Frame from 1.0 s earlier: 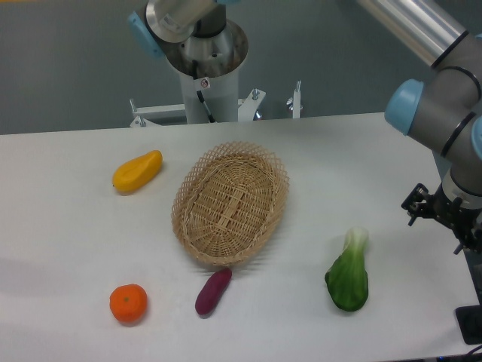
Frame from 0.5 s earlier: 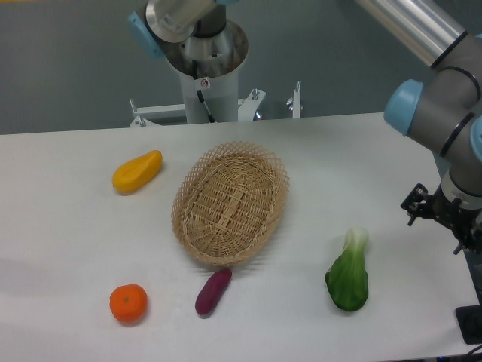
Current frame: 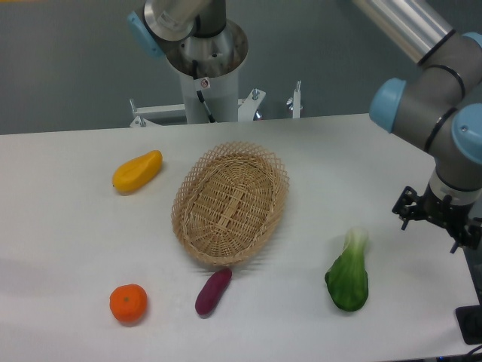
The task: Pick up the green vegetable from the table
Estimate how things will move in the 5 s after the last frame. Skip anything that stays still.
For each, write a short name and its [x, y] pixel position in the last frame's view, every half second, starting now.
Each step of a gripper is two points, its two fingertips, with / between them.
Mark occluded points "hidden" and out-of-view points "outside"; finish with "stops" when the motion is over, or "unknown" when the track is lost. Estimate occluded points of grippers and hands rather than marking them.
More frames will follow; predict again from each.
green bok choy: [348, 274] [348, 274] [348, 274] [348, 274] [348, 274] [348, 274] [348, 274] [339, 278] [324, 296] [322, 302] [349, 288]
gripper: [453, 247]/[407, 227] [395, 252]/[354, 229] [374, 250]/[336, 228] [368, 252]/[332, 231] [382, 246]/[346, 227] [375, 245]/[339, 226] [364, 253]/[334, 237] [358, 250]/[344, 243] [344, 275]/[328, 266] [331, 287]/[315, 277] [369, 260]/[352, 252]

